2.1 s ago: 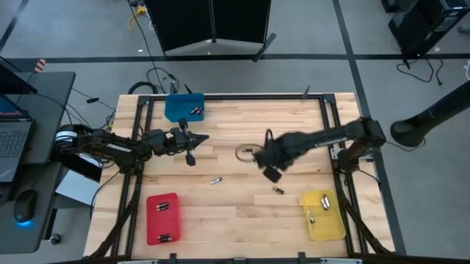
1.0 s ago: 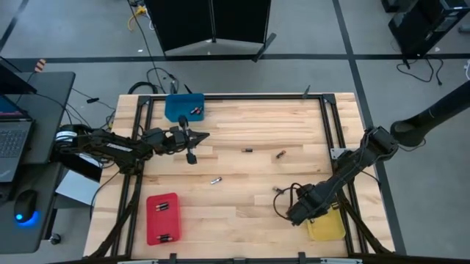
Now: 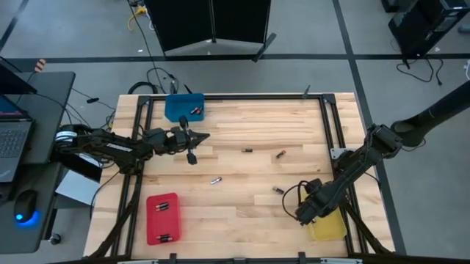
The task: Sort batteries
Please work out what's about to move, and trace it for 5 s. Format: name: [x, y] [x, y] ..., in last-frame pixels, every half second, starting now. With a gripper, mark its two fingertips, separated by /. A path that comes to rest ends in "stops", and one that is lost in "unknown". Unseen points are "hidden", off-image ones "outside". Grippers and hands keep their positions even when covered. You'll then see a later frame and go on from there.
black and copper battery: [278, 191] hidden hidden hidden hidden hidden hidden hidden hidden [243, 161] [244, 161]
robot's left gripper: [210, 135]/[210, 135] [219, 147]/[219, 147] [229, 159]/[229, 159] [236, 163]/[236, 163] [238, 161]/[238, 161] [238, 161]/[238, 161] [238, 161]/[238, 162] [238, 161]/[238, 162] [230, 156]/[230, 156] [231, 155]/[229, 160] [240, 156]/[238, 164]
robot's right gripper: [323, 209]/[330, 206] [306, 185]/[306, 184] [280, 182]/[280, 182] [279, 194]/[281, 191] [280, 197]/[283, 192] [283, 181]/[286, 175] [279, 173]/[280, 165] [280, 173]/[280, 170] [258, 173]/[258, 171] [241, 163]/[241, 160] [240, 163]/[241, 160]

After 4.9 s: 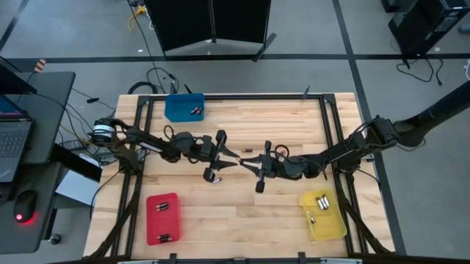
black and copper battery: [244, 161] [244, 162] [244, 162] [240, 161] [232, 159] [216, 166] hidden hidden hidden hidden hidden
robot's left gripper: [239, 157]/[238, 164] [240, 157]/[238, 164] [242, 159]/[240, 166] [242, 162]/[241, 164] [238, 160]/[238, 163] [221, 163]/[220, 165] [200, 185]/[199, 188] [169, 208]/[169, 210] [167, 212]/[168, 215] stops
robot's right gripper: [240, 163]/[241, 160] [240, 163]/[241, 160] [240, 163]/[241, 160] [240, 164]/[241, 160] [239, 163]/[242, 152] [242, 150]/[243, 145] [242, 140]/[242, 140] stops

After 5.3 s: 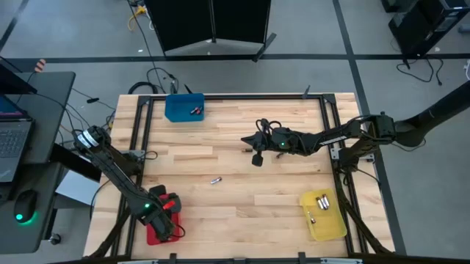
silver battery: [216, 180] [216, 180] [216, 180] [216, 180] [216, 180] [218, 180] [221, 177] [225, 175] [233, 173] [238, 172] [239, 172]
robot's left gripper: [167, 211]/[168, 216] [180, 195]/[181, 195] [204, 185]/[204, 185] [208, 181]/[208, 182] [212, 180]/[213, 187] [216, 180]/[216, 185] [219, 177]/[219, 179] [223, 176]/[222, 178] [231, 175]/[230, 177] [236, 171]/[236, 173] [237, 170]/[236, 172]
robot's right gripper: [241, 139]/[241, 139] [241, 141]/[241, 141] [239, 143]/[239, 143] [239, 151]/[239, 149] [240, 156]/[241, 151] [240, 156]/[241, 152] [247, 160]/[247, 156] [241, 174]/[241, 171] [238, 176]/[239, 168] [239, 176]/[239, 169] [239, 172]/[240, 169]

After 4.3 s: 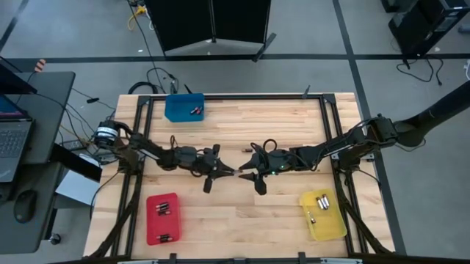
silver battery: [237, 172] [239, 172] [240, 172] hidden hidden hidden hidden hidden [326, 213] stops
robot's left gripper: [234, 171]/[234, 173] [237, 171]/[236, 174] [237, 165]/[237, 172] [237, 160]/[237, 170] [237, 158]/[237, 168] [236, 159]/[236, 168] stops
robot's right gripper: [239, 177]/[239, 169] [239, 175]/[239, 170] [242, 174]/[242, 171] [273, 193]/[273, 190] [321, 215]/[324, 213] [325, 214]/[327, 212] [325, 213]/[328, 211] [324, 214]/[328, 209] [320, 214]/[323, 210] [304, 188]/[304, 187] [279, 162]/[280, 160]

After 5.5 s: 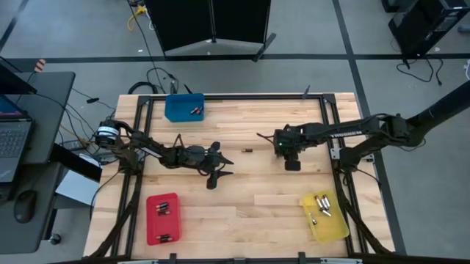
black and orange battery: [281, 154] [281, 154] [267, 154] [254, 155] [246, 157] [242, 160] [238, 163] [236, 158] [234, 154] hidden hidden
robot's left gripper: [234, 164]/[234, 173] [234, 164]/[234, 173] [234, 164]/[234, 173] [236, 161]/[235, 171] [232, 155]/[231, 165] [240, 160]/[237, 171] [241, 163]/[240, 167] [241, 162]/[241, 165] [236, 150]/[235, 154] [213, 120]/[213, 123] [193, 98]/[195, 100]
robot's right gripper: [285, 156]/[285, 150] [283, 155]/[283, 149] [284, 157]/[284, 151] [273, 158]/[273, 156] [240, 161]/[240, 158] [238, 164]/[238, 162] [238, 164]/[238, 162] [238, 165]/[238, 157] [239, 161]/[240, 148] [243, 163]/[244, 151] [243, 162]/[244, 151]

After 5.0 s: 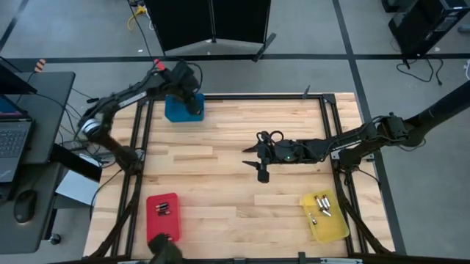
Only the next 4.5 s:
black and copper battery: [248, 150] [248, 150] [248, 150] [248, 150] [248, 150] [248, 150] [247, 151] [247, 152] [246, 153] [227, 159]
robot's left gripper: [193, 98]/[195, 100] [193, 108]/[194, 110] [193, 110]/[195, 111] [194, 106]/[197, 110] [201, 96]/[204, 100] [211, 105]/[214, 109] [218, 131]/[218, 137] [219, 154]/[218, 160] [220, 155]/[219, 161] [225, 153]/[224, 159]
robot's right gripper: [243, 162]/[244, 151] [243, 165]/[244, 154] [243, 165]/[244, 155] [243, 165]/[244, 155] [243, 165]/[244, 155] [243, 158]/[244, 147] [246, 155]/[248, 146] [248, 155]/[250, 148] [248, 155]/[248, 153] [229, 162]/[229, 159]

